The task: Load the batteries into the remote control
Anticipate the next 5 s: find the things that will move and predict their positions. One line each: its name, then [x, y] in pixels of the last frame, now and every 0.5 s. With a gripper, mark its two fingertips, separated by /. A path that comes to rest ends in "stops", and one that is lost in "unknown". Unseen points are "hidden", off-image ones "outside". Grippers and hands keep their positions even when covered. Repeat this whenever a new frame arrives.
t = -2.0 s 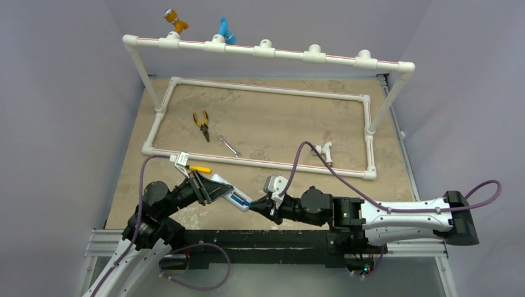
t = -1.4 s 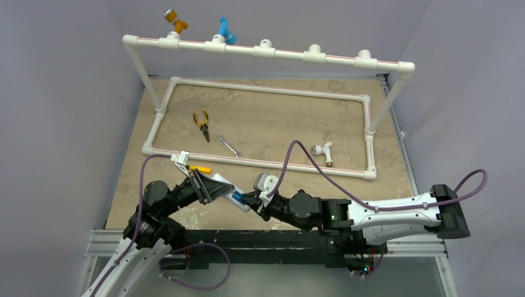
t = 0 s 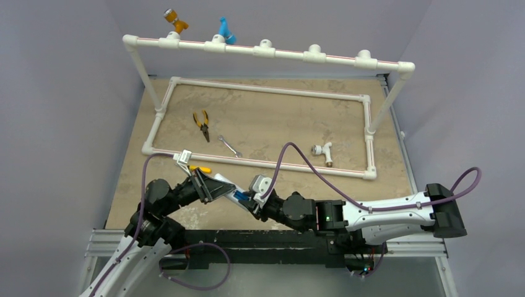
white remote control: [234, 193] [238, 199] [245, 213] [249, 213] stops
blue battery: [242, 196] [244, 204] [250, 219] [255, 220] stops
blue battery: [240, 199] [242, 205] [248, 221] [253, 221] stops
robot's left gripper: [234, 186]/[234, 186] [236, 193]/[237, 192] [247, 210]/[248, 210] [250, 208]/[251, 208] stops
robot's right gripper: [239, 199]/[242, 194] [249, 214]/[253, 195] [263, 222]/[260, 206] [262, 219]/[258, 206] [257, 215]/[254, 205] [255, 219]/[251, 211] [254, 222]/[250, 214] [253, 222]/[248, 212] [251, 220]/[247, 212] stops

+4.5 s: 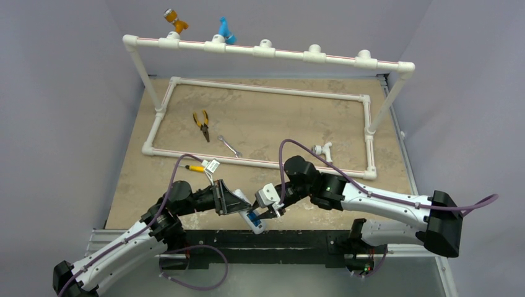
robot's right gripper: [251, 220]/[248, 214] [250, 217]/[249, 215] [251, 217]/[251, 216] [251, 218]/[251, 217] [251, 218]/[251, 218] [255, 219]/[255, 219] [267, 213]/[268, 200] [261, 203]/[269, 197] [254, 208]/[260, 205] [253, 207]/[257, 205] [251, 208]/[254, 207]

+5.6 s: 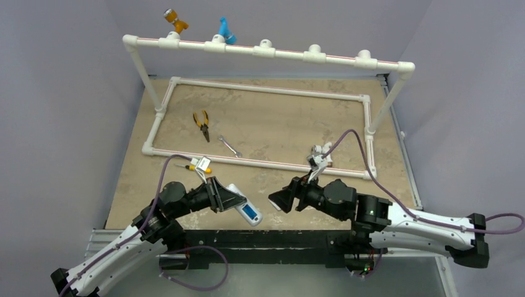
white battery cover: [276, 203] [276, 203] hidden hidden hidden hidden hidden hidden hidden [284, 196] [270, 187]
robot's right gripper: [270, 195]/[281, 189] [280, 208]/[294, 200] [277, 208]/[286, 200] [275, 210]/[282, 203] [274, 209]/[281, 203] [271, 209]/[278, 203] [272, 208]/[279, 203] [273, 208]/[278, 204] [282, 209]/[285, 207] [287, 200]/[291, 198] [271, 193]/[274, 190]

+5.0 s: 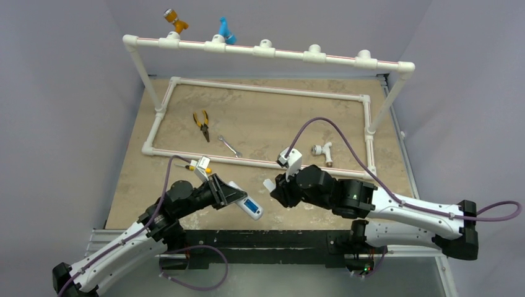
white battery cover: [271, 186] [254, 198] [248, 202] [247, 204] [246, 205] [245, 205] [245, 205] [245, 205] [245, 205] hidden [252, 206]
robot's right gripper: [272, 193]/[275, 189] [257, 205]/[260, 201] [251, 208]/[254, 204] [254, 208]/[257, 204] [251, 208]/[254, 204] [252, 209]/[255, 205] [252, 210]/[255, 206] [252, 210]/[255, 206] [251, 210]/[254, 205] [247, 210]/[252, 202] [242, 205]/[251, 194]

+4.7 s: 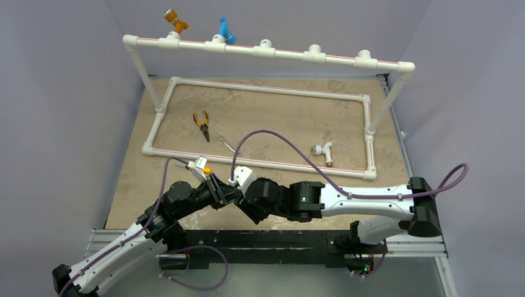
robot's right gripper: [245, 210]/[252, 201] [254, 197]/[267, 186] [264, 202]/[275, 201] [264, 198]/[272, 197] [257, 204]/[266, 203] [258, 204]/[262, 203] [257, 204]/[260, 204] [253, 202]/[259, 200] [249, 204]/[252, 203] stops

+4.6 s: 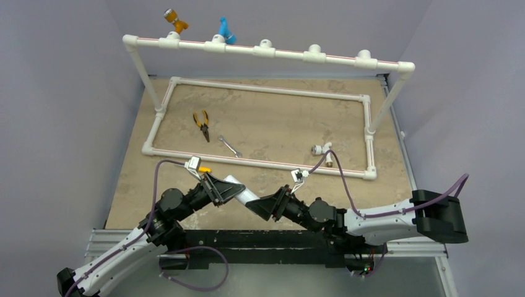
white remote control: [243, 193] [245, 194] [246, 195] [265, 185] [284, 186] [294, 198] stops
robot's left gripper: [244, 187]/[244, 186] [244, 187]/[244, 186] [243, 191]/[246, 187] [231, 193]/[239, 189] [223, 197]/[234, 193] [206, 195]/[221, 190] [175, 170]/[195, 165] [175, 172]/[195, 170] [169, 175]/[189, 172] [167, 181]/[186, 178] [168, 185]/[187, 182]
robot's right gripper: [247, 204]/[251, 202] [249, 203]/[251, 202] [251, 203]/[252, 202] [263, 187]/[267, 186] [292, 186]/[296, 184] [297, 196]/[300, 193] [295, 201]/[297, 198] [286, 206]/[295, 197] [269, 214]/[285, 199] [265, 183]/[284, 177] [294, 173]/[308, 173]

